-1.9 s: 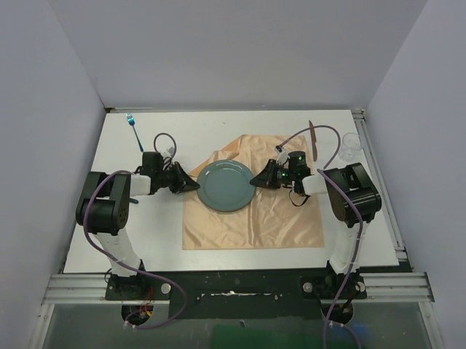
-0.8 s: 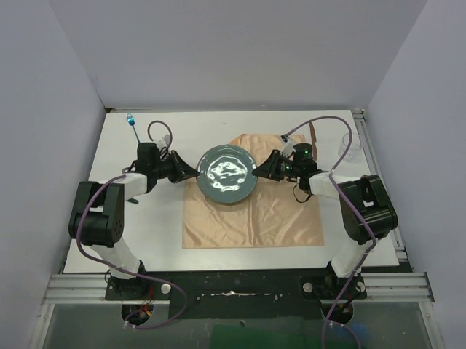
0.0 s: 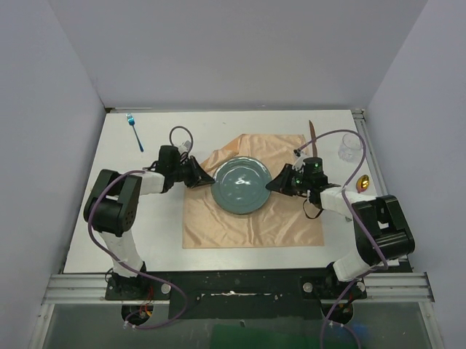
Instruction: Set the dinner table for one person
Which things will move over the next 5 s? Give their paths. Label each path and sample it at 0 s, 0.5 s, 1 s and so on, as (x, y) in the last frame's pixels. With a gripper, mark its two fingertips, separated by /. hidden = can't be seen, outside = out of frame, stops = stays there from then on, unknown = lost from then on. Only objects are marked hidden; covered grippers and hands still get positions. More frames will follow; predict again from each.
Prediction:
teal plate: (242, 185) (243, 180) (245, 179) (246, 185) (246, 186) (247, 188) (248, 190) (248, 191) (248, 192) (249, 192) (249, 188)
robot's left gripper: (214, 181)/(215, 180) (217, 169)/(218, 168) (219, 178)/(219, 177) (220, 179)/(220, 178) (222, 173)/(222, 172) (225, 169)/(226, 169) (226, 174)/(226, 174) (225, 179)/(225, 178) (225, 180)/(225, 179) (230, 194)/(232, 190) (227, 192)/(229, 188)
robot's right gripper: (266, 186)/(268, 187) (269, 181)/(270, 182) (268, 177)/(269, 178) (269, 186)/(270, 187) (267, 198)/(268, 199) (268, 201)/(269, 202) (269, 204)/(270, 205) (269, 203)/(271, 204) (269, 200)/(271, 202) (265, 191)/(269, 194) (266, 180)/(269, 181)

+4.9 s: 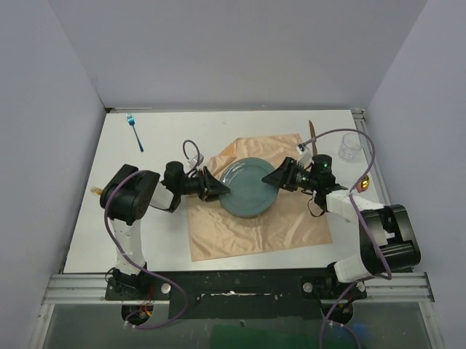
robot's left gripper: (228, 193)/(230, 189) (227, 192)/(228, 191) (227, 196)/(228, 195) (231, 191)/(231, 190) (232, 190)/(233, 189) (232, 191)/(235, 188) (231, 190)/(234, 187) (227, 189)/(230, 186) (222, 188)/(226, 185) (210, 185)/(217, 183) (199, 175)/(206, 172)
robot's right gripper: (263, 179)/(270, 181) (268, 183)/(269, 184) (267, 189)/(268, 190) (270, 189)/(272, 190) (272, 192)/(274, 193) (275, 191)/(276, 193) (277, 189)/(281, 191) (284, 188)/(289, 191) stops

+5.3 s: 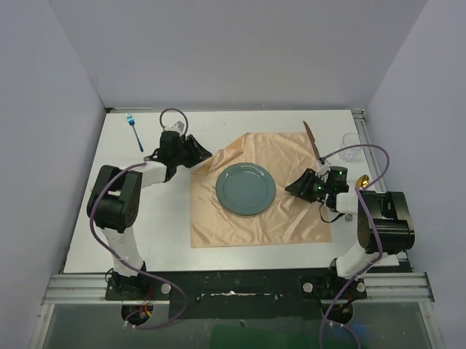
robot's left gripper: (205, 158)/(211, 154) (216, 153)/(221, 150) (220, 152)/(225, 148) (225, 150)/(226, 149) (223, 151)/(226, 149) (216, 149)/(224, 149) (222, 154)/(228, 154) (223, 156)/(225, 156) (220, 157)/(226, 155) (226, 157)/(229, 155) (225, 161)/(229, 158)

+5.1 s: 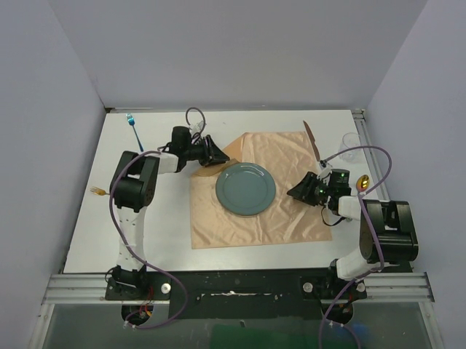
robot's left gripper: (225, 161)/(229, 158) (226, 155)/(230, 153) (234, 154)/(238, 153) (230, 163)/(236, 163) (222, 161)/(229, 161) (221, 162)/(228, 162) (222, 158)/(229, 158) (234, 164)/(238, 163) (230, 163)/(236, 162) (217, 155)/(224, 155) (208, 155)/(215, 154)

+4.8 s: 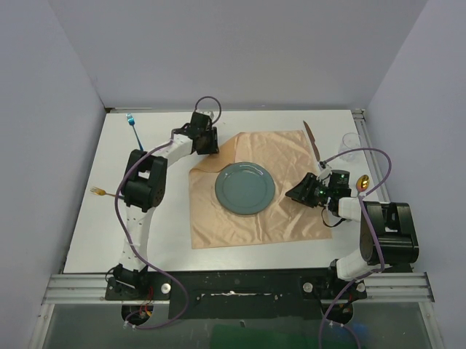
robot's left gripper: (210, 153)/(217, 152) (213, 161)/(219, 160) (221, 158)/(227, 157) (213, 153)/(220, 152) (214, 152)/(221, 152) (228, 158)/(234, 159) (227, 164)/(233, 164) (226, 165)/(233, 166) (223, 160)/(230, 162) (227, 159)/(228, 159) (218, 153)/(219, 154)

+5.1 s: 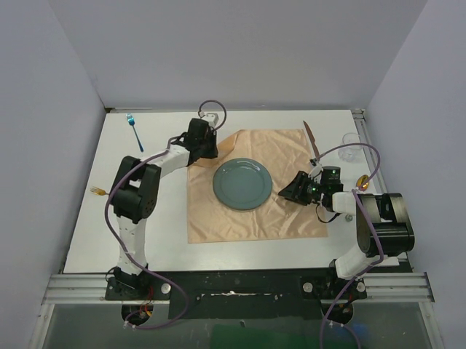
teal plate: (242, 184) (242, 184) (242, 184) (242, 184) (242, 184) (242, 184) (242, 184) (236, 183) (229, 184) stops
peach cloth placemat: (254, 185) (254, 185) (254, 185) (253, 185) (253, 185) (252, 185) (252, 184) (247, 184) (241, 185) stops
robot's left gripper: (215, 152)/(217, 152) (192, 129)/(194, 129) (190, 133)/(195, 134) (171, 137)/(177, 136) (188, 182)/(193, 181) (183, 192)/(188, 191) (189, 183)/(190, 183) (180, 186)/(181, 186) (172, 190)/(175, 189) (165, 192)/(177, 189) (182, 193)/(190, 188)
robot's right gripper: (279, 193)/(285, 196) (280, 193)/(285, 196) (280, 192)/(286, 195) (283, 186)/(289, 189) (286, 189)/(294, 191) (286, 190)/(295, 192) (287, 190)/(296, 192) (287, 190)/(296, 192) (287, 189)/(296, 191) (284, 186)/(293, 188) (289, 186)/(296, 187)

